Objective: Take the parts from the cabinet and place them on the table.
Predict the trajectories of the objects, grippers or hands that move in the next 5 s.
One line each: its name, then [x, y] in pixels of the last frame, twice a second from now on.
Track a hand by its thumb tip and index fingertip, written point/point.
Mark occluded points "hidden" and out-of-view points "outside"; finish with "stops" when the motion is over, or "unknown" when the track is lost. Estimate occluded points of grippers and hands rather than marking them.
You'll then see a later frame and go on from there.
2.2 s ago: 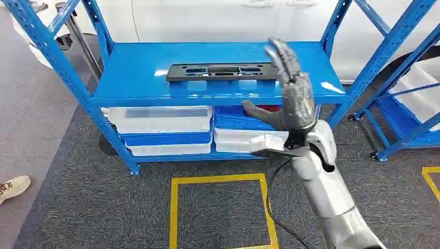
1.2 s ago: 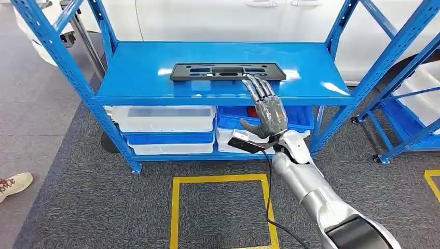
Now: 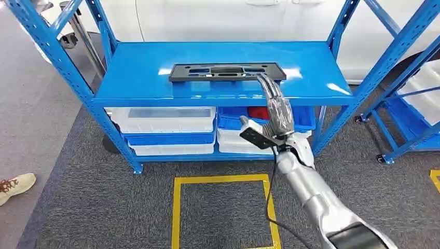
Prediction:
black license plate holder: [228, 72] [224, 72] [224, 72] [226, 73] [225, 73] [224, 74] [222, 74] [222, 75] [223, 78] [225, 81] [225, 85]
right robot hand: [242, 118]/[258, 76] [251, 130]/[263, 90] [254, 139]/[265, 95] [256, 144]/[268, 98] [267, 162]/[281, 106] [281, 183]/[298, 116] [283, 190]/[301, 122] [284, 191]/[300, 123] [285, 188]/[300, 121] [286, 186]/[300, 119] [287, 183]/[300, 117]

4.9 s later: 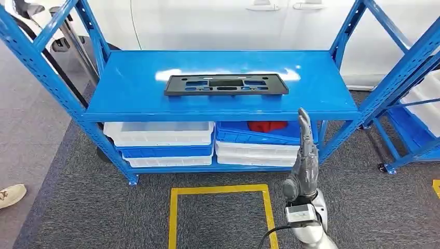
black license plate holder: [226, 84] [222, 87] [218, 90] [214, 93] [214, 100] [214, 107] [222, 122] [219, 128] [224, 129] [219, 131] [230, 134]
right robot hand: [287, 184]/[300, 117] [288, 183]/[300, 117] [288, 182]/[299, 118] [289, 181]/[299, 118] [288, 181]/[298, 118] [287, 180]/[296, 118] [271, 179]/[276, 117] [230, 189]/[235, 129] [200, 187]/[205, 134] [167, 164]/[144, 133] [161, 170]/[137, 146]

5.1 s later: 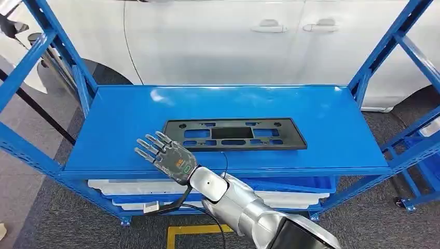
black license plate holder: [232, 134] [222, 136] [234, 138] [247, 122] [254, 122] [256, 121] [254, 120] [257, 111] [300, 101] [300, 114] [270, 143]
right robot hand: [160, 171]/[135, 149] [168, 159]/[150, 137] [177, 151]/[159, 128] [224, 136]/[221, 124] [230, 137]/[228, 125] [233, 135]/[229, 124] [232, 133]/[228, 121] [241, 126]/[236, 112] [300, 119]/[288, 102] [304, 129]/[287, 117] [272, 150]/[252, 147]

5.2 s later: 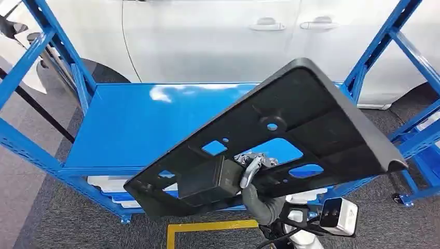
black license plate holder: [258, 155] [269, 159] [274, 173] [278, 191] [281, 193] [283, 191] [283, 191] [283, 191] [289, 189] [295, 188] [308, 183]
right robot hand: [259, 159]/[239, 159] [275, 166]/[257, 165] [283, 176]/[267, 177] [282, 191]/[267, 195] [283, 194]/[268, 197] [285, 193]/[270, 195] [285, 192]/[270, 194] [285, 192]/[270, 193] [295, 191]/[272, 188] [304, 190]/[275, 182] [320, 184]/[286, 171]

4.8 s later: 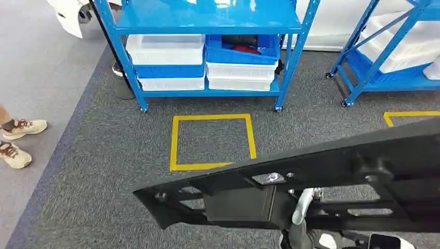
black license plate holder: [299, 187] [313, 185] [316, 189] [314, 192] [311, 198] [309, 195] [316, 194] [335, 191] [348, 189] [352, 189] [356, 186]
right robot hand: [309, 190]/[276, 179] [326, 185]/[293, 170] [330, 189]/[298, 174] [329, 193]/[296, 176] [325, 199]/[291, 181] [322, 196]/[286, 179] [327, 196]/[292, 179] [347, 193]/[313, 176] [360, 190]/[327, 172] [365, 190]/[333, 173] [373, 191]/[339, 167]

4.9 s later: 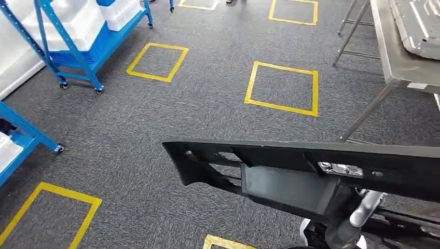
black license plate holder: [359, 188] [345, 178] [340, 173] [325, 152] [311, 142] [303, 144] [304, 156] [318, 158] [323, 155] [329, 154] [325, 154]
right robot hand: [376, 193]/[342, 169] [362, 184]/[326, 160] [356, 180]/[319, 157] [345, 159]/[321, 146] [332, 151]/[314, 145] [324, 155]/[305, 149] [325, 165]/[306, 159] [339, 165]/[320, 161] [344, 164]/[327, 160] [350, 162]/[333, 157] [346, 162]/[329, 155]

